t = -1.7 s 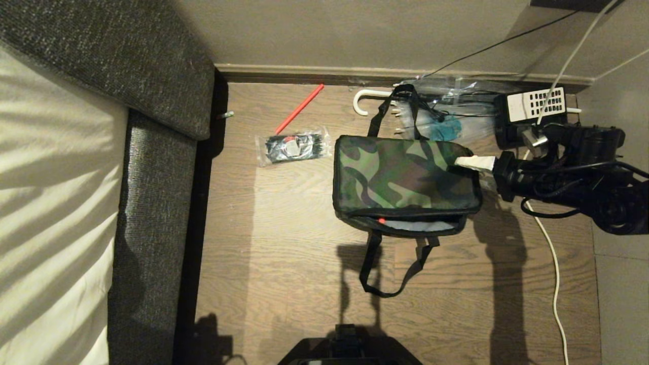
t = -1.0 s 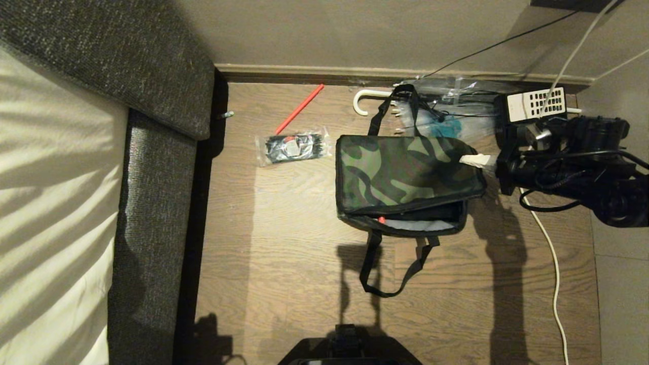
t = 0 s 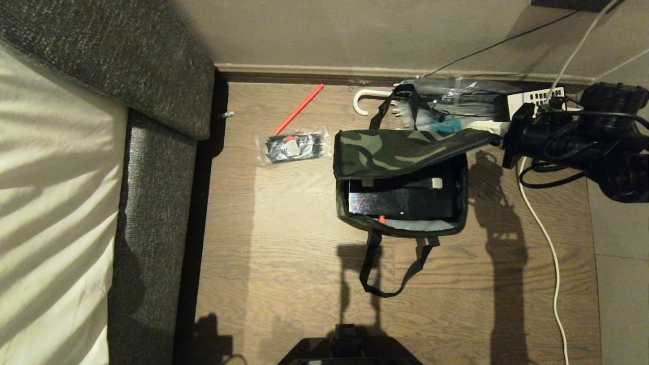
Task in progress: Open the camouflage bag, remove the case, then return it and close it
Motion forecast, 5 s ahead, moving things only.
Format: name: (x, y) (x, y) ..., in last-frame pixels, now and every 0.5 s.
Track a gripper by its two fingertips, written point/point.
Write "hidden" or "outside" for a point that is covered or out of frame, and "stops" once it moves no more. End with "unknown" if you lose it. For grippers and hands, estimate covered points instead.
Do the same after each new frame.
camouflage bag: (406, 179) (406, 174) (407, 169) (408, 162) (406, 162) (405, 169) stops
robot's right gripper: (472, 123)/(472, 125) (474, 114)/(474, 117) (480, 99)/(475, 126) (490, 75)/(481, 113) (503, 50)/(491, 94) (486, 83)/(480, 113) (442, 205)/(442, 206) (463, 287)/(464, 286) (486, 267)/(487, 266) (482, 257)/(483, 256) (479, 260)/(480, 259)

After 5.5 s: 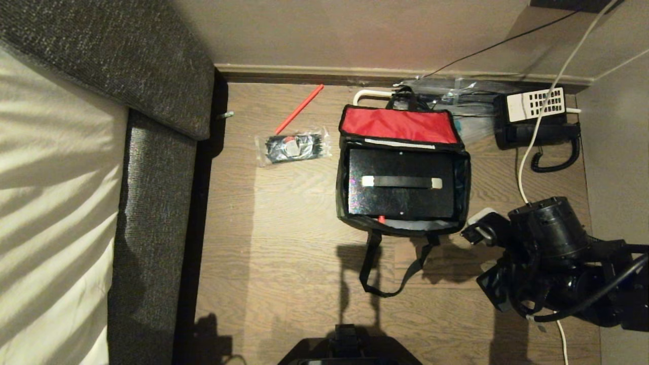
robot's right gripper: (483, 266)/(484, 265) (480, 253)/(485, 250) (442, 245)/(468, 221) (405, 207)/(429, 171) (405, 200)/(418, 162) (406, 206)/(419, 170) (406, 206)/(424, 172) (401, 203)/(421, 170) (392, 200)/(413, 168) (389, 205)/(408, 174) (392, 199)/(407, 167)

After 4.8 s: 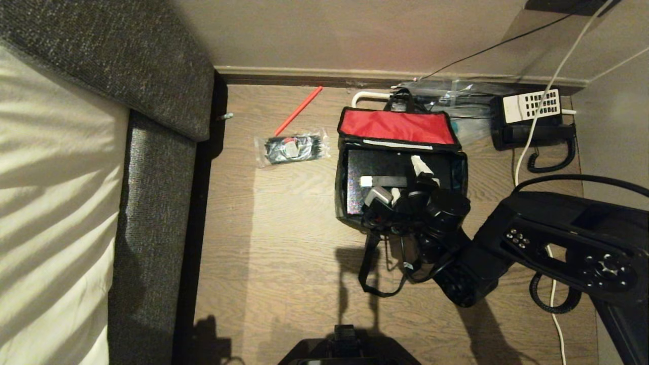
robot's right gripper: (390, 202)/(407, 171) (396, 198)/(408, 166) (400, 190)/(416, 159) (400, 205)/(415, 174) (403, 207)/(419, 176) (405, 208)/(421, 178) (406, 208)/(422, 179) (404, 210)/(421, 181) (402, 211)/(417, 183) (402, 210)/(411, 193) (405, 204)/(407, 200)

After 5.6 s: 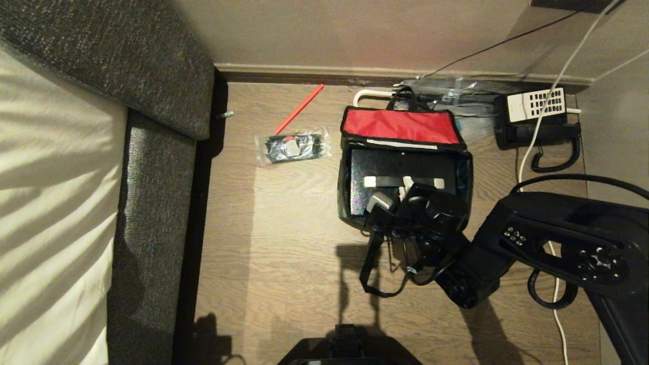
robot's right gripper: (408, 193)/(410, 189) (408, 184)/(411, 180) (409, 177)/(411, 173) (409, 172)/(412, 168) (410, 166)/(411, 165) (411, 169)/(412, 168) (406, 191)/(411, 177) (405, 200)/(414, 172) (404, 210)/(415, 176) (401, 210)/(413, 176) (396, 197)/(410, 162)

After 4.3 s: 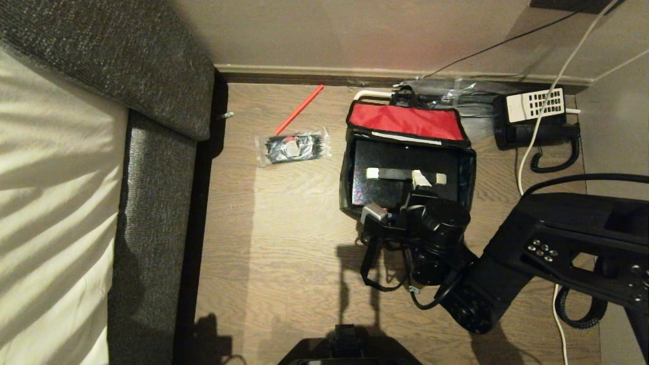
robot's right gripper: (402, 210)/(414, 175) (400, 203)/(414, 168) (396, 195)/(410, 161) (395, 197)/(406, 164) (396, 195)/(405, 163) (407, 187)/(415, 155) (407, 188)/(416, 157) (403, 188)/(415, 157) stops

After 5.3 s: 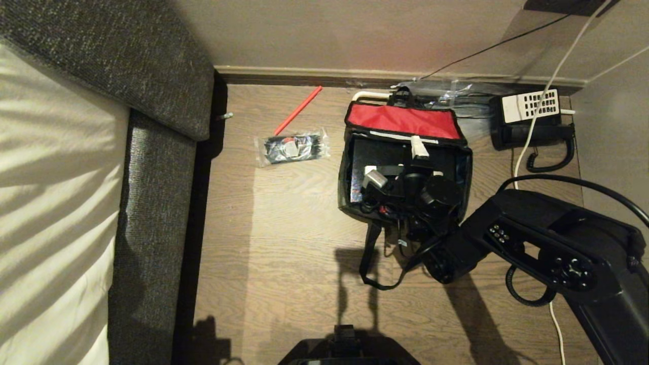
camouflage bag: (406, 167) (407, 166) (409, 167) (416, 169) (417, 166) (416, 162) (417, 159) (418, 162) (417, 163) (416, 159) (411, 157)
black case with handle: (404, 176) (405, 176) (408, 179) (415, 182) (417, 176) (418, 170) (421, 163) (423, 165) (423, 163) (425, 154) (419, 150)
robot's right gripper: (400, 188)/(411, 161) (405, 182)/(406, 179) (407, 180)/(408, 177) (414, 170)/(415, 168) (416, 158)/(418, 155) (420, 149)/(421, 146) (424, 140)/(426, 137) (427, 142)/(428, 139) (430, 136)/(432, 132) (433, 125)/(436, 122) (424, 120)/(426, 117)

